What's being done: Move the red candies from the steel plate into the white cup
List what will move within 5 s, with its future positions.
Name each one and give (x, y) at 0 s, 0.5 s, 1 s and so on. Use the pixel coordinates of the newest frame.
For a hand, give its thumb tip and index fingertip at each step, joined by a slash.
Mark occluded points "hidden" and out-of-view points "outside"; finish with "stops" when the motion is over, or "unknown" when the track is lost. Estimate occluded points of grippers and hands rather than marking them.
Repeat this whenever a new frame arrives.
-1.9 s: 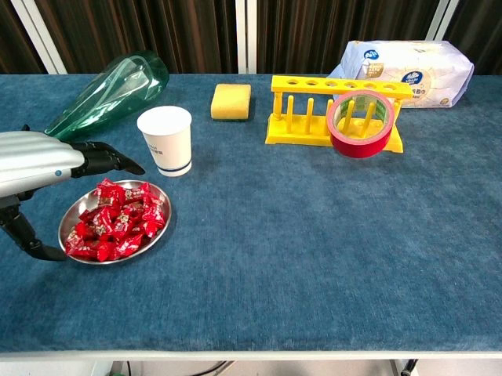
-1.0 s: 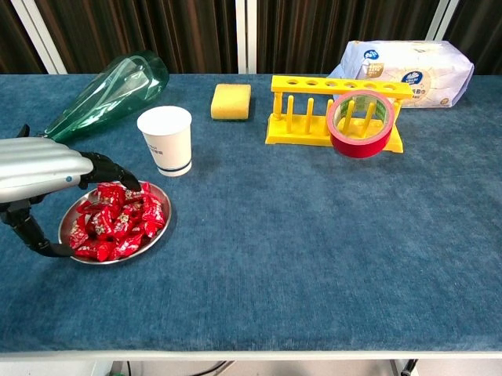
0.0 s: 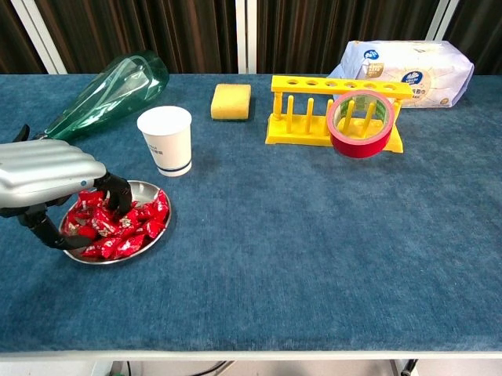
red wrapped candy: (80, 228) (83, 225) (93, 220) (86, 185) (104, 130) (146, 99) hidden hidden hidden hidden hidden
red wrapped candy: (91, 201) (89, 203) (89, 204) (89, 166) (120, 169) (131, 175) stops
red wrapped candy: (102, 222) (102, 222) (102, 219) (97, 215) stops
five-fingered robot hand: (90, 241)/(124, 212) (100, 238)/(118, 219) (102, 233)/(125, 215) (104, 189)/(123, 173) (126, 127)/(140, 115) (168, 94)/(177, 84) (171, 99)/(187, 87) (124, 101)/(151, 75) (45, 154)/(85, 110) (85, 190)/(118, 153) (103, 190)/(127, 160)

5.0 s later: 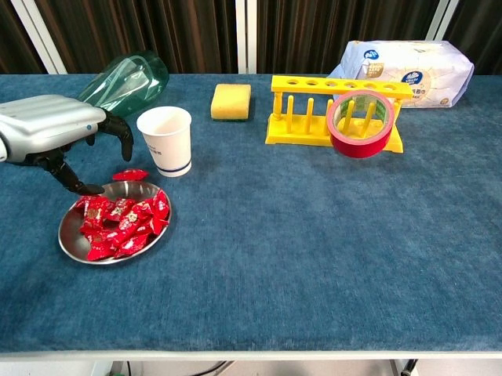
red wrapped candy: (131, 175) (131, 175) (125, 172) (114, 148) (106, 87) (147, 107) hidden hidden hidden hidden hidden
red wrapped candy: (133, 219) (133, 219) (133, 219) (133, 219) (133, 219) (133, 219) (133, 219) (133, 219) (133, 217) (133, 212) (122, 215)
red wrapped candy: (119, 210) (119, 210) (119, 210) (119, 210) (119, 210) (119, 210) (119, 210) (119, 210) (118, 208) (115, 200) (106, 202)
five-fingered robot hand: (103, 190)/(127, 160) (111, 193)/(136, 167) (121, 179)/(131, 167) (116, 151)/(119, 144) (107, 90)/(112, 79) (145, 105)/(156, 93) (96, 143)/(122, 107) (74, 219)/(113, 177) (101, 239)/(145, 197) (109, 242)/(154, 201) (112, 236)/(140, 209)

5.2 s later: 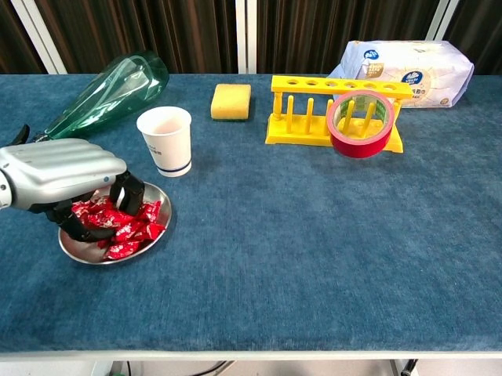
red wrapped candy: (115, 218) (115, 210) (106, 178) (120, 105) (158, 95) (165, 108) (179, 127) stops
five-fingered robot hand: (114, 233)/(131, 215) (125, 220)/(126, 205) (118, 191)/(124, 176) (134, 120)/(138, 104) (167, 109)/(170, 94) (171, 117)/(175, 103) (173, 114)/(186, 107) (116, 127)/(136, 109) (78, 240)/(140, 182) (87, 251)/(147, 191) (71, 245)/(122, 201)

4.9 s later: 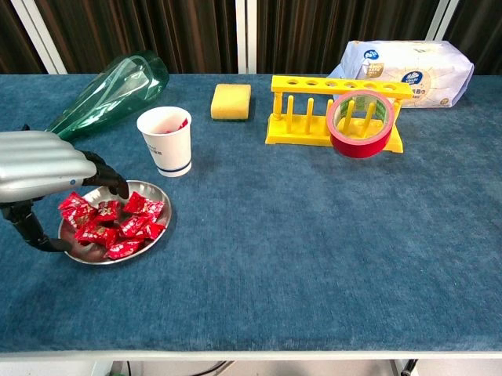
red wrapped candy: (79, 215) (74, 219) (72, 227) (82, 220) (87, 207) (95, 137) (133, 85) (148, 92) (152, 119) (170, 127) (170, 127)
red wrapped candy: (107, 211) (101, 217) (93, 227) (96, 205) (101, 190) (111, 117) (139, 66) (154, 76) (158, 100) (173, 114) (173, 114)
five-fingered robot hand: (71, 247)/(125, 197) (71, 237)/(110, 214) (75, 244)/(104, 223) (91, 234)/(106, 218) (95, 220)/(109, 204) (109, 153)/(119, 139) (142, 100)/(150, 86) (158, 104)/(163, 96) (170, 113)/(178, 107) (170, 110)/(191, 85) (96, 142)/(117, 121)

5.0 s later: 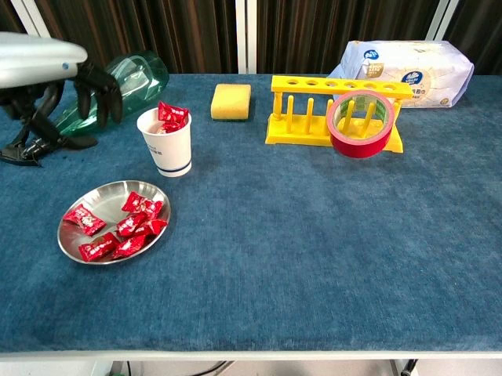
red wrapped candy: (151, 228) (151, 228) (151, 228) (150, 226) (136, 230) (127, 226) (132, 200) (147, 116) (158, 103) (159, 124) (155, 128)
red wrapped candy: (131, 224) (131, 224) (131, 224) (125, 224) (108, 227) (97, 223) (89, 233) stops
five-fingered robot hand: (96, 142)/(117, 121) (84, 225)/(125, 184) (107, 257)/(164, 201) (110, 258)/(155, 215) (121, 244)/(144, 222) (125, 237)/(136, 220) (129, 209)/(139, 194) (146, 127)/(152, 109) (156, 112)/(162, 96) (129, 126)/(146, 106) (84, 165)/(109, 133)

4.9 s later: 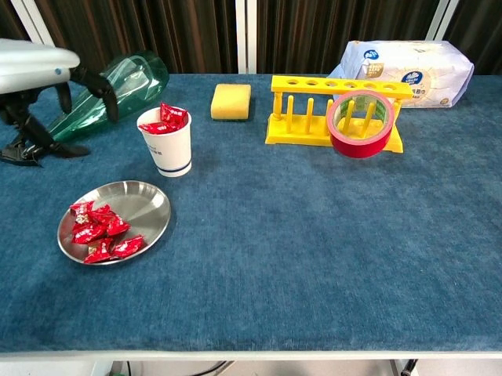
round steel plate: (114, 222) (114, 222) (114, 222) (120, 220) (129, 216) stops
red wrapped candy: (89, 233) (89, 233) (89, 233) (93, 231) (104, 229) (107, 228) (110, 231) (111, 218) (115, 208) (116, 130) (149, 95)
five-fingered robot hand: (89, 151)/(113, 120) (64, 222)/(95, 188) (62, 245)/(93, 214) (69, 248)/(96, 218) (77, 241)/(104, 214) (88, 239)/(110, 215) (95, 236)/(105, 222) (103, 224)/(99, 216) (106, 213)/(101, 206) (107, 136)/(101, 128) (142, 98)/(136, 90)

